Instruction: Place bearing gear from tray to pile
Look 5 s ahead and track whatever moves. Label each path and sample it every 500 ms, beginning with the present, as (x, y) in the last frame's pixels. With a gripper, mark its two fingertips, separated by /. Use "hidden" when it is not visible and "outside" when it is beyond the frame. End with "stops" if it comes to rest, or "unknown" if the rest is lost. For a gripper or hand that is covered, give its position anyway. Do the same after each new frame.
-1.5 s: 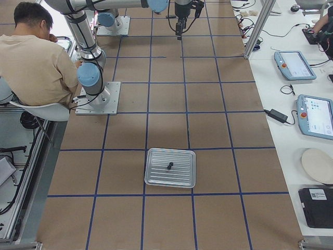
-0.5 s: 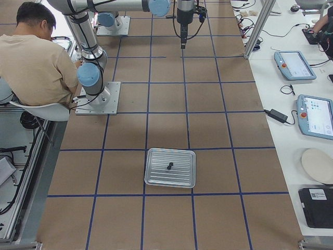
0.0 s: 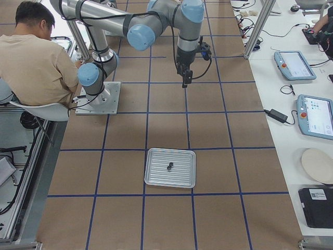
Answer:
small black bearing gear: (169, 168) hidden hidden hidden hidden hidden hidden hidden hidden hidden (180, 57)
robot's right gripper: (180, 74)/(185, 87) (165, 128)/(176, 142) (155, 162)/(168, 174) (158, 164)/(168, 173) (162, 164)/(171, 171) (163, 166)/(171, 172) (165, 168)/(169, 171) (167, 163)/(170, 166) (173, 126)/(176, 128) (176, 80)/(177, 82) (179, 57)/(179, 60)

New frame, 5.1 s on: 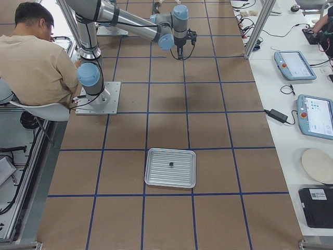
small black bearing gear: (171, 164) (171, 164) (171, 164) (171, 164) (171, 164) hidden hidden hidden hidden hidden (179, 69)
robot's left gripper: outside outside outside outside (178, 9)/(178, 16) (178, 28)/(178, 36) (178, 44)/(178, 52) (178, 50)/(179, 57) (178, 51)/(178, 58) (178, 53)/(178, 57) (179, 52)/(179, 54)
robot's right gripper: (179, 56)/(179, 58) (177, 54)/(177, 56) (181, 47)/(181, 55) (186, 56)/(188, 66) (176, 97)/(181, 110) (170, 147)/(179, 160) (167, 158)/(175, 170) (168, 161)/(173, 168) (170, 158)/(173, 162) (175, 105)/(176, 109) (178, 60)/(178, 64)

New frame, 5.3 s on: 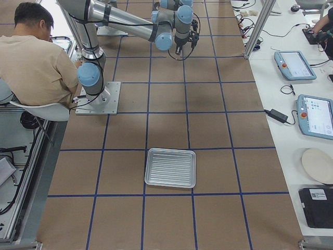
robot's left gripper: (180, 42)/(181, 44) (182, 20)/(182, 22) (178, 10)/(178, 12) (176, 5)/(176, 6) (175, 6)/(175, 8) (179, 2)/(178, 8) (185, 11)/(185, 18) (182, 30)/(185, 37) (175, 47)/(177, 54) (175, 51)/(177, 59) (174, 55)/(177, 62)
robot's right gripper: (179, 51)/(178, 54) (179, 48)/(178, 51) (178, 51)/(177, 54) (184, 42)/(182, 52) (191, 30)/(189, 40) (183, 30)/(183, 40) (185, 33)/(185, 44) (188, 34)/(188, 44) stops

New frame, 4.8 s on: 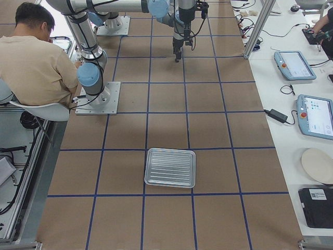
small black bearing gear: (176, 60) (176, 60) (176, 59) (179, 54) hidden hidden hidden hidden hidden hidden hidden
robot's left gripper: (175, 54)/(177, 61) (174, 57)/(176, 63) (176, 59)/(177, 61) (179, 52)/(180, 54) (182, 32)/(183, 34) (177, 14)/(177, 16) (172, 6)/(172, 7) (170, 5)/(170, 7) (174, 1)/(172, 6) outside/(176, 3) outside

